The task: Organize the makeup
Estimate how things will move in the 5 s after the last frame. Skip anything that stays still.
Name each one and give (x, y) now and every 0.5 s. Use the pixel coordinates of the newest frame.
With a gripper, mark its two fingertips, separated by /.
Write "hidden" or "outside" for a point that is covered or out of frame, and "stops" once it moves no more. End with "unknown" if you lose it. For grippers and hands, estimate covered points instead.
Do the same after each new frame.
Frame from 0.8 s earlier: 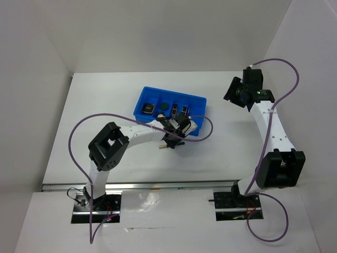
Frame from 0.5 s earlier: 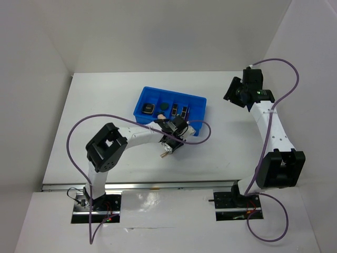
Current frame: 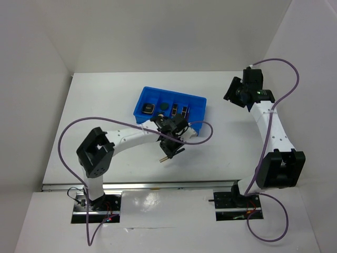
black and gold makeup pencil: (172, 155) (192, 116) (191, 113) (194, 116) (197, 118) (198, 118) (199, 115) stops
robot's left gripper: (171, 156)/(171, 156) (191, 118)/(191, 118) (191, 115)/(191, 115) (188, 110)/(200, 108) (177, 121)/(187, 125) (163, 129)/(175, 139) (168, 131)/(179, 140) (167, 139)/(178, 147) (171, 137)/(180, 141) (170, 137)/(176, 136) (167, 140)/(174, 138)

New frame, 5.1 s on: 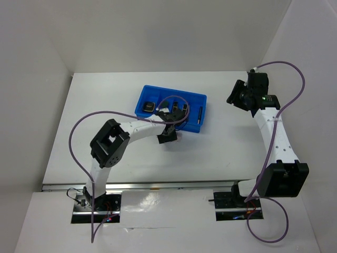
clear eyeshadow palette: (169, 135) (169, 135) (169, 135) (169, 135) (169, 138) (161, 145) (159, 146) (154, 145) (151, 112) (152, 93) (151, 96)
robot's left gripper: (163, 142)/(170, 141) (152, 148)/(160, 148) (171, 130)/(183, 134) (164, 119)/(176, 122) (166, 133)/(178, 135) (154, 144)/(168, 145) (152, 150)/(166, 150) (151, 149)/(161, 148) (144, 117)/(155, 117) (145, 93)/(155, 94) (144, 95)/(153, 97)

